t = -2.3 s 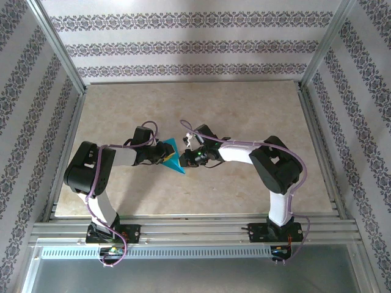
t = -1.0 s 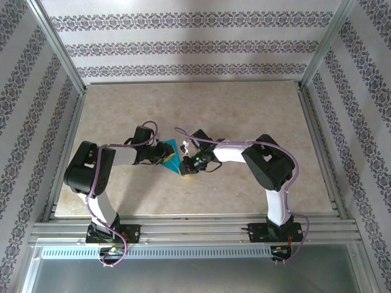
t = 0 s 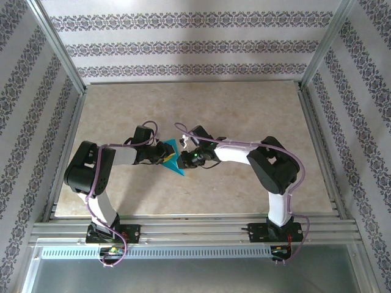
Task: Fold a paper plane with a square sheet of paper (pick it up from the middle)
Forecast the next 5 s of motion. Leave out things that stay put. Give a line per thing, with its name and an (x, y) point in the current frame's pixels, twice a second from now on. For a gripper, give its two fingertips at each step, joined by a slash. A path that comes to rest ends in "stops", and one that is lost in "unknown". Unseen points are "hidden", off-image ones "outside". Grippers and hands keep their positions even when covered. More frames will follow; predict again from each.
turquoise folded paper: (170, 155) (170, 155) (171, 155) (178, 158) (180, 158) stops
robot's left gripper: (172, 156)/(175, 153) (171, 155)/(175, 151) (169, 152)/(173, 149) (180, 160)/(182, 159) (182, 160)/(184, 159) (182, 159)/(184, 158) (175, 149)/(178, 148) (164, 141)/(167, 139) (173, 144)/(175, 143) (176, 152)/(177, 151) (176, 151)/(176, 151)
robot's right gripper: (178, 167)/(180, 166) (179, 170)/(180, 170) (182, 169)/(183, 169) (189, 173)/(190, 173) (190, 173)/(191, 173) (191, 173)/(191, 173) (192, 172)/(193, 171) (192, 171)/(193, 171) (192, 171)/(193, 171) (193, 171)/(193, 170) (183, 157)/(183, 157)

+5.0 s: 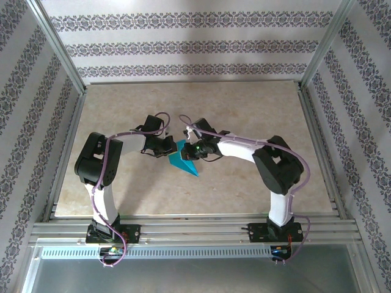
turquoise folded paper: (181, 156) (181, 156) (181, 156) (181, 155) (180, 155) (180, 155) (180, 155) (181, 153) (160, 146) (141, 141) (154, 139)
robot's left gripper: (176, 151)/(176, 151) (176, 151)/(176, 151) (175, 151)/(176, 151) (175, 151)/(177, 150) (169, 151)/(176, 147) (175, 155)/(179, 151) (178, 152)/(181, 149) (182, 146)/(182, 145) (163, 133)/(163, 133) (152, 132)/(153, 132) (169, 143)/(169, 143)
robot's right gripper: (183, 157)/(183, 157) (182, 159)/(182, 159) (185, 164)/(186, 164) (191, 166)/(192, 166) (197, 155)/(204, 155) (196, 153)/(203, 153) (196, 152)/(203, 153) (204, 144)/(215, 146) (217, 139)/(229, 142) (217, 138)/(230, 141) (227, 139)/(241, 143)

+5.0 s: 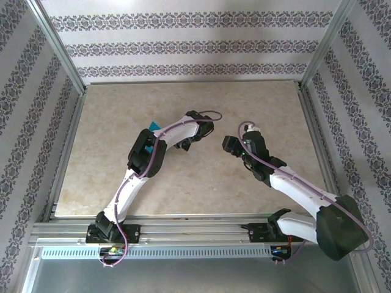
turquoise folded paper: (154, 139) (167, 145) (173, 148) (176, 149) (178, 150) (179, 149) (179, 147) (179, 146) stops
robot's left gripper: (169, 143)/(169, 143) (174, 147)/(177, 149) (187, 148)/(194, 150) (180, 142)/(192, 142) (161, 160)/(167, 160) (165, 158)/(167, 158) (168, 158)/(169, 158) (168, 158)/(169, 158) (168, 158)/(169, 158) (166, 149)/(171, 149) (165, 151)/(170, 151)
robot's right gripper: (227, 139)/(241, 143) (231, 141)/(245, 146) (230, 142)/(244, 146) (230, 142)/(244, 147) (217, 138)/(230, 143) (215, 139)/(227, 144) (199, 145)/(207, 149) (186, 150)/(191, 154) (187, 151)/(188, 152) (187, 149)/(189, 152) (187, 147)/(187, 147)

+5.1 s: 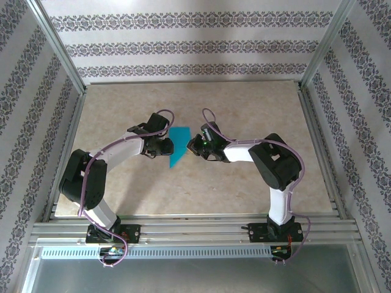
turquoise folded paper: (178, 143) (202, 144) (208, 148) (209, 150) (210, 151) (210, 150) (213, 155) (212, 156) (210, 156) stops
robot's left gripper: (165, 151)/(170, 151) (167, 148)/(178, 147) (189, 154)/(199, 162) (200, 159)/(205, 170) (201, 156)/(205, 164) (201, 158)/(202, 162) (201, 165)/(202, 165) (201, 164)/(201, 164) (200, 166)/(201, 167) stops
robot's right gripper: (188, 147)/(188, 147) (208, 144)/(208, 144) (214, 152)/(214, 152) (213, 154)/(213, 154) (212, 155)/(212, 155) (213, 153)/(214, 156) (223, 145)/(228, 156) (223, 143)/(233, 151) (219, 156)/(230, 161) (212, 159)/(227, 163) (212, 159)/(227, 164)

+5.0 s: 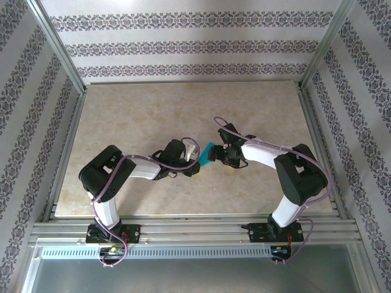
robot's right gripper: (212, 159)/(227, 164) (212, 158)/(227, 164) (211, 159)/(226, 163) (206, 152)/(222, 155) (206, 154)/(222, 158) stops

